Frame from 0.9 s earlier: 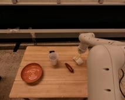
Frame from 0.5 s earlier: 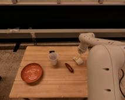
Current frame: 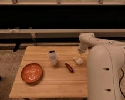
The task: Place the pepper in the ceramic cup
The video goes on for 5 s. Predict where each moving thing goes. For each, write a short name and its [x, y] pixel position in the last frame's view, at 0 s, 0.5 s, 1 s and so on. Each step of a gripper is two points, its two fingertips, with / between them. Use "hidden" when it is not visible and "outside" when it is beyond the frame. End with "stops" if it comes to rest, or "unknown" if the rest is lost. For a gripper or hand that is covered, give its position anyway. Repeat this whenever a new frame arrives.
dark red pepper: [69, 68] [69, 68] [69, 68] [69, 68] [69, 68] [69, 68] [69, 68] [69, 68] [70, 67] [70, 66] [69, 62]
robot's right gripper: [75, 60]/[82, 53] [75, 60]/[82, 53] [75, 60]/[81, 53] [75, 60]/[81, 53] [73, 64]/[79, 56] [65, 71]/[71, 61] [62, 73]/[67, 63] [63, 70]/[68, 61] [64, 69]/[68, 63] [67, 65]/[68, 63] [66, 61]/[67, 59]

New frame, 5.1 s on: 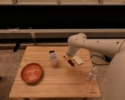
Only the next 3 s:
dark red pepper: [69, 61] [63, 59] [56, 56] [50, 54] [50, 52] [52, 55] [53, 58]
robot's right gripper: [66, 59]/[66, 58] [59, 56]/[59, 54] [51, 54]/[52, 52] [46, 54]/[46, 51] [45, 56]/[47, 46] [49, 56]/[51, 46] [52, 54]/[54, 44]

